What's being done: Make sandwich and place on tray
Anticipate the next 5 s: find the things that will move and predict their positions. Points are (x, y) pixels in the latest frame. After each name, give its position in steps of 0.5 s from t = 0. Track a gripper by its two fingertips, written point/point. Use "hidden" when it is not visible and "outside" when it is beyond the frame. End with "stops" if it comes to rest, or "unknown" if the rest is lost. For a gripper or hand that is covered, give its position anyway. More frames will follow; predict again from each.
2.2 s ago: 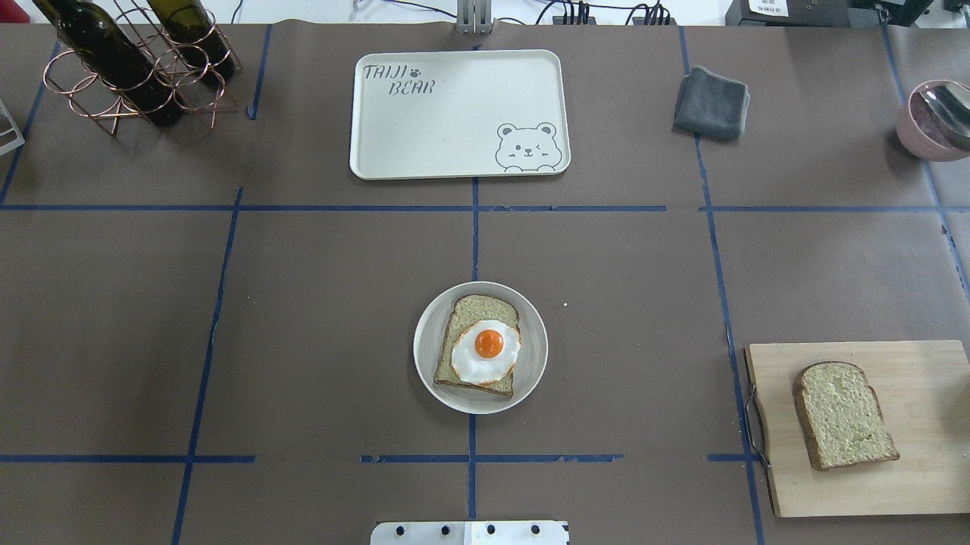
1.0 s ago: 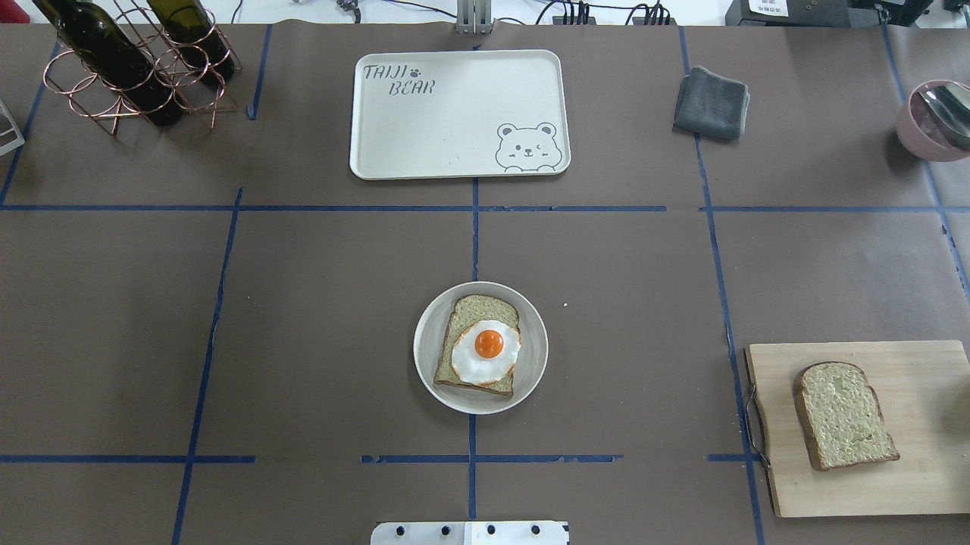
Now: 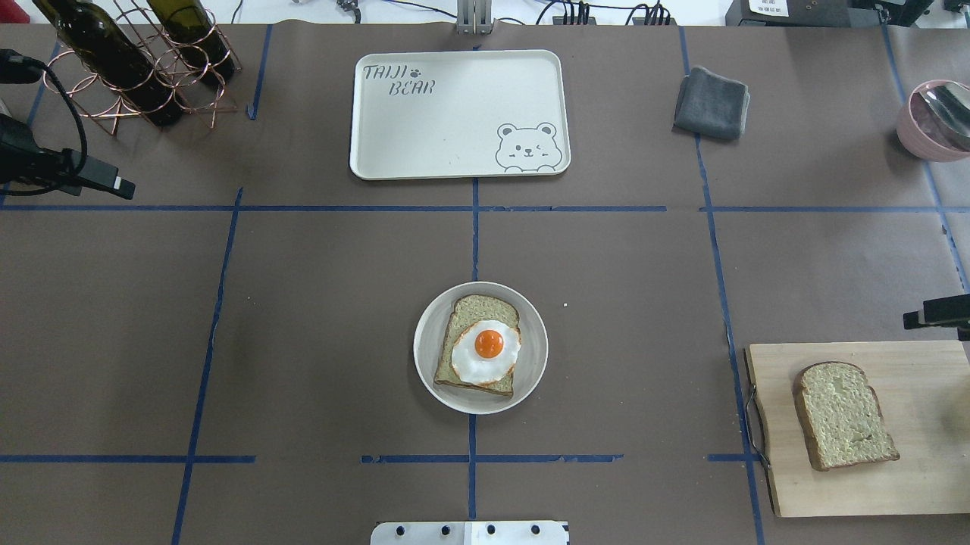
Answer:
plain bread slice: (844, 416) (844, 416) (844, 416) (844, 416) (844, 416) (844, 416) (844, 416) (830, 402) (808, 379) (731, 355) (616, 332)
robot's left gripper: (79, 188)/(128, 192) (98, 190)/(147, 192) (121, 199)/(169, 201) (125, 201)/(173, 203) (124, 201)/(173, 203) (123, 200)/(172, 202) (123, 200)/(172, 201) (123, 200)/(172, 201) (138, 197)/(188, 198) (215, 222)/(266, 220) (279, 257)/(329, 249)
robot's right gripper: (909, 320)/(959, 331) (863, 363)/(910, 371) (860, 400)/(906, 404) (862, 411)/(895, 414) (861, 411)/(881, 413) (863, 413)/(883, 414) (869, 413)/(880, 414) (871, 412)/(873, 412) (861, 393)/(863, 393) (774, 321)/(775, 322) (647, 277)/(649, 278)

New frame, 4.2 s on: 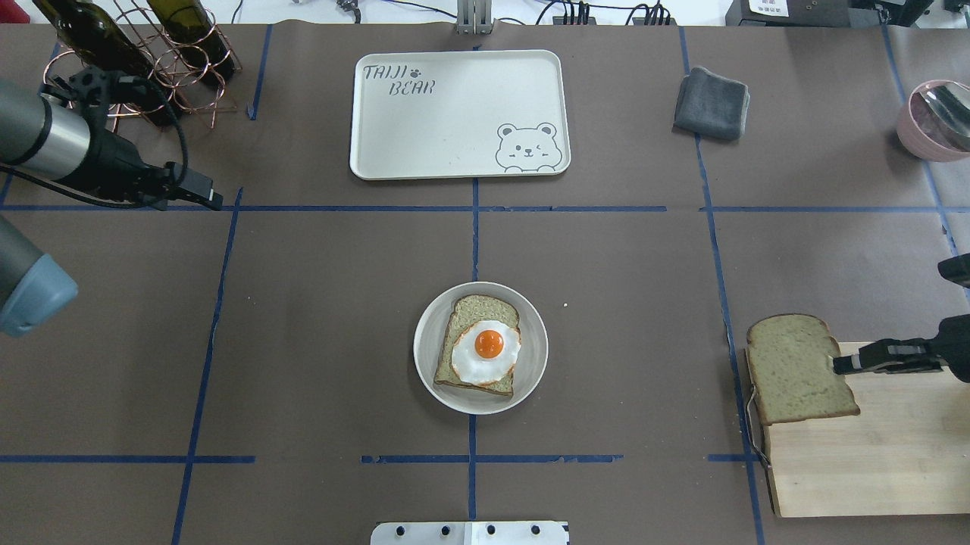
plain bread slice: (799, 369) (684, 346) (569, 322) (495, 313) (486, 326) (477, 339) (477, 339) (477, 339) (477, 340) (477, 341) (478, 326)
robot's left gripper: (167, 204)/(218, 205) (242, 238)/(293, 233) (287, 262)/(338, 253) (291, 264)/(342, 255) (298, 266)/(349, 257) (325, 286)/(375, 280) (376, 333)/(417, 332) (392, 347)/(427, 347) (406, 348)/(428, 348) (420, 352)/(423, 352) (418, 336)/(420, 336)
robot's right gripper: (835, 367)/(837, 367) (728, 293)/(729, 294) (589, 284)/(591, 285) (516, 330)/(518, 331) (510, 342)/(513, 343) (505, 313)/(532, 325) (537, 251)/(585, 278) (551, 234)/(600, 262) (553, 231)/(602, 259) (555, 231)/(604, 259) (561, 228)/(611, 255)

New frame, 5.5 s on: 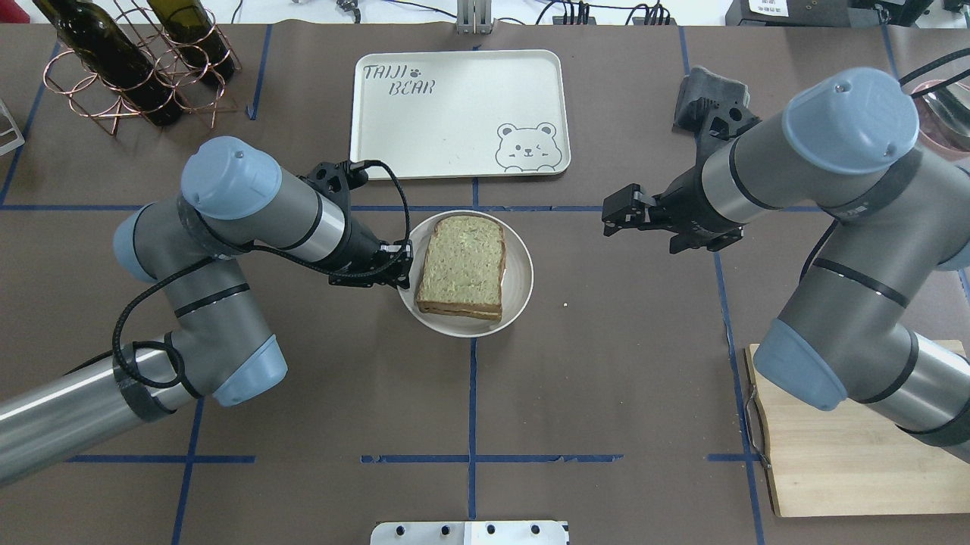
plain bread slice: (462, 263) (487, 181) (463, 126) (448, 92) stops
round white plate: (465, 274) (488, 193) (463, 137) (449, 103) stops
bread slice with egg topping: (462, 272) (488, 191) (465, 135) (452, 101) stops
robot's left gripper: (404, 286)/(406, 285) (432, 216)/(434, 214) (418, 155)/(419, 153) (406, 134)/(407, 133) (414, 135)/(418, 130) (386, 148)/(420, 119) (327, 139)/(372, 111) (222, 132)/(279, 118) (80, 124)/(145, 130) outside/(6, 157) outside
robot's right gripper: (606, 229)/(665, 246) (671, 224)/(734, 227) (727, 209)/(789, 207) (750, 197)/(812, 196) (759, 190)/(822, 190) (763, 187)/(826, 188) (772, 186)/(834, 187) (842, 187)/(904, 181) (939, 202)/outside outside outside

